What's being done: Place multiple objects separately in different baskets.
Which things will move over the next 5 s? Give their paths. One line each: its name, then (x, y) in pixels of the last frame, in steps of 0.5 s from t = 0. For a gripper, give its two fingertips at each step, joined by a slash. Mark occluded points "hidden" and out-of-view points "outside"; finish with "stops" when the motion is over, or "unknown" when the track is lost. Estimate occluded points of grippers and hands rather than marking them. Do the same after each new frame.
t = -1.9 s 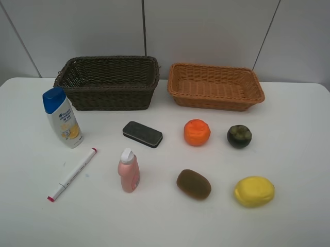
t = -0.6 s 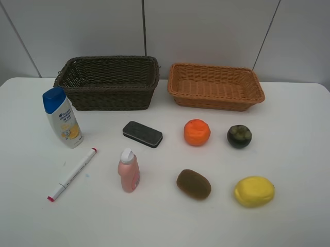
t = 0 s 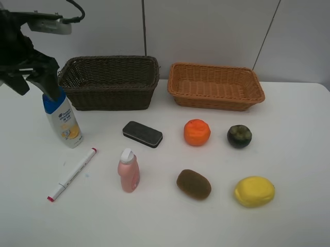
white shampoo bottle with blue cap: (63, 118) (63, 118) (63, 118) (65, 85) (68, 41) (76, 69) (71, 71) stops
left gripper: (24, 94)/(56, 100) (34, 100)/(61, 106) (45, 106)/(66, 112) (49, 71)/(69, 77) (52, 25)/(72, 30) (62, 62)/(82, 62) (60, 49)/(85, 47) (65, 72)/(92, 72) (76, 99)/(105, 103) (99, 133)/(127, 143) (115, 156)/(140, 169)

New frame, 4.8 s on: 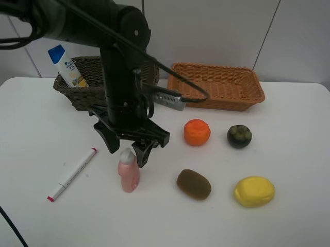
pink bottle with white cap: (129, 171) (128, 172) (128, 173) (113, 120) (97, 66) (93, 73) (96, 79) stops
white marker with red ends: (72, 174) (72, 174) (72, 174) (72, 174) (72, 174) (72, 174) (72, 174) (72, 174) (72, 174) (73, 171) (73, 165)
left gripper: (113, 153)/(141, 167) (117, 160)/(138, 172) (122, 167)/(136, 176) (105, 116)/(120, 121) (89, 64)/(104, 65) (81, 61)/(101, 60) (79, 48)/(106, 44) (37, 98)/(70, 101) (35, 142)/(63, 152) (57, 153)/(77, 162) (67, 154)/(81, 160)

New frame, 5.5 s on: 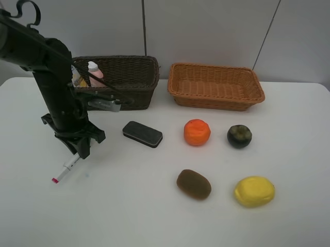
white marker with red ends: (74, 160) (110, 62) (128, 58) (133, 79) stops
black board eraser: (142, 134) (142, 134) (142, 134) (142, 134) (142, 134) (142, 134) (142, 134) (142, 133) (142, 133) (144, 135) (149, 123)
left gripper: (77, 155)/(85, 158) (109, 61)/(116, 64) (116, 38)/(131, 44) (119, 41)/(142, 53) (142, 64)/(160, 79) (153, 101)/(160, 118) (150, 120)/(152, 137) (152, 126)/(151, 143) (153, 132)/(152, 148) (156, 132)/(156, 149) (161, 120)/(164, 135)

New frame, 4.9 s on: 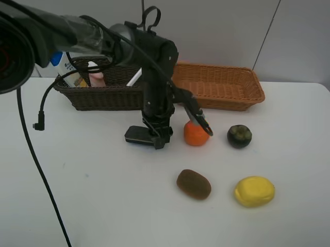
black board eraser: (145, 136) (158, 67) (125, 53) (127, 68) (129, 83) (129, 86) stops
left gripper: (158, 133)/(159, 149) (168, 64)/(177, 76) (133, 52)/(141, 59) (111, 50)/(128, 58) (89, 47)/(115, 58) (38, 63)/(70, 72) (1, 82)/(36, 87) outside outside outside outside

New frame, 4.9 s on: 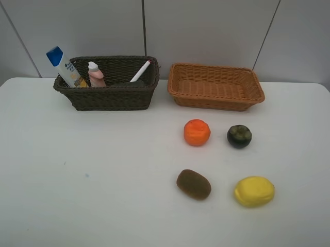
dark round mangosteen: (239, 136) (239, 136) (239, 136) (239, 136) (239, 136) (239, 136) (239, 136) (241, 137) (241, 128) (237, 88) (230, 83)
right gripper: outside outside outside (303, 115)/(329, 123) (271, 114)/(311, 122) (233, 126)/(266, 126) (227, 137)/(258, 137) (229, 145)/(254, 145) (229, 139)/(252, 138) (224, 98)/(247, 98) (221, 86)/(246, 85)

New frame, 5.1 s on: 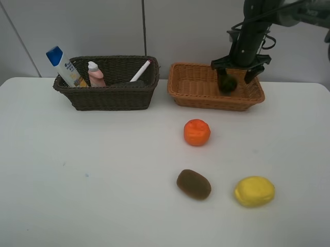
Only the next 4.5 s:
dark round mangosteen: (228, 84) (212, 80) (211, 80) hidden hidden hidden hidden (211, 80) stops
orange fruit: (197, 132) (197, 132) (197, 132) (197, 132) (197, 132) (198, 132) (209, 120) (234, 89) (240, 79) (232, 83)
right gripper: (221, 84)/(246, 83) (212, 71)/(242, 71) (196, 107)/(228, 103) (187, 136)/(217, 125) (187, 142)/(214, 130) (187, 147)/(213, 136) (197, 133)/(222, 125) (220, 98)/(246, 96) (230, 88)/(257, 89) (232, 90)/(264, 90)

